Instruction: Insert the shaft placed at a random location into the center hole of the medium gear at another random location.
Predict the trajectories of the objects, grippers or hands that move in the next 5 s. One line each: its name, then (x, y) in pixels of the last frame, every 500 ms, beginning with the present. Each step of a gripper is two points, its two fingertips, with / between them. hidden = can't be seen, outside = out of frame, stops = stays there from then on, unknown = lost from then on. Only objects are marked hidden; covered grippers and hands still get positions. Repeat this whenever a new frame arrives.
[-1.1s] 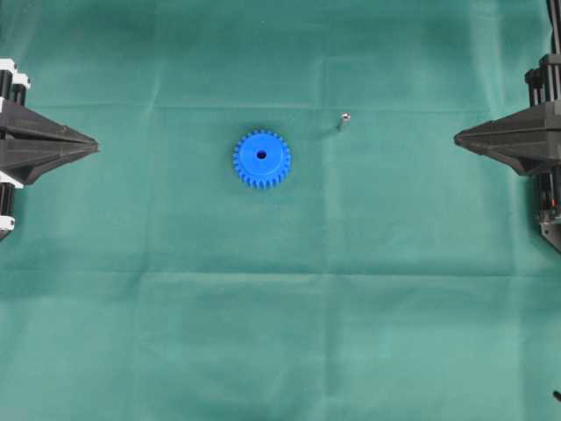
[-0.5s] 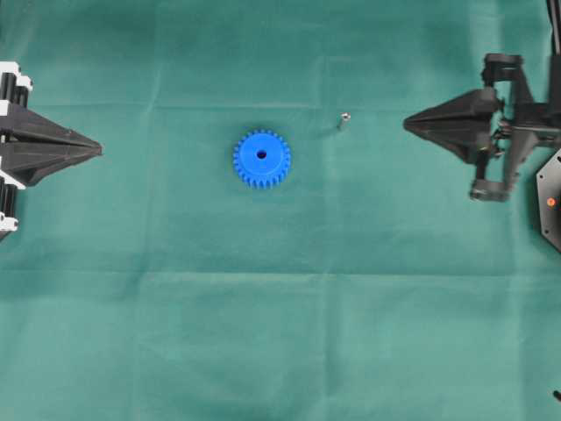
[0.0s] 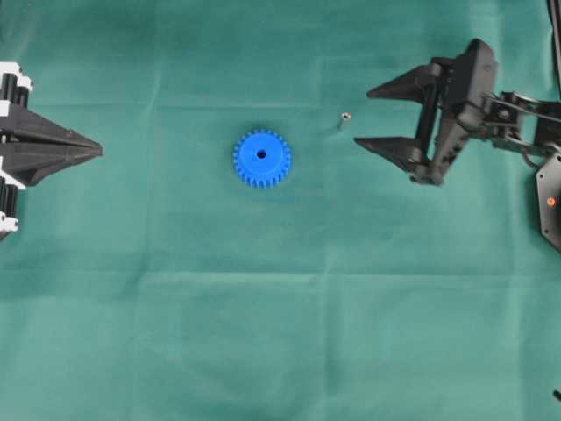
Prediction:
small metal shaft: (344, 121) (344, 121) (343, 121) (343, 119) (343, 113) (346, 106) (336, 109) (298, 125) (263, 140) stops
robot's right gripper: (351, 142)/(364, 89) (338, 137)/(352, 88) (334, 133)/(346, 91) (335, 117)/(337, 111) (336, 111)/(338, 104) (339, 102)/(341, 94) (334, 104)/(336, 96) (273, 129)/(274, 121) (252, 136)/(253, 128) (254, 143)/(255, 136) (252, 141)/(253, 133)

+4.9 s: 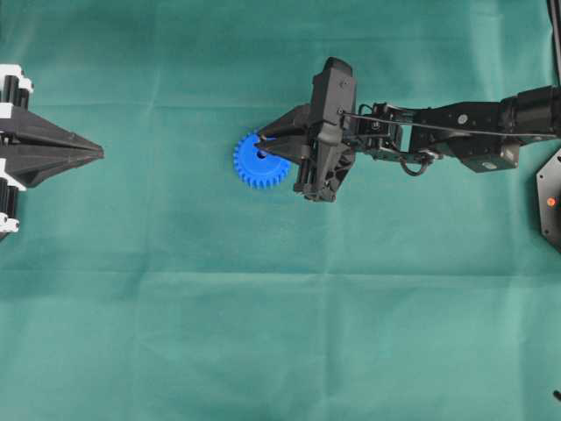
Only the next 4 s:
robot's right gripper: (252, 142)/(254, 135) (251, 138)/(253, 130) (250, 146)/(251, 139) (251, 152)/(253, 145) (252, 154)/(253, 147) (247, 171)/(254, 136) (248, 167)/(256, 125) (279, 161)/(286, 117) (314, 164)/(320, 120)

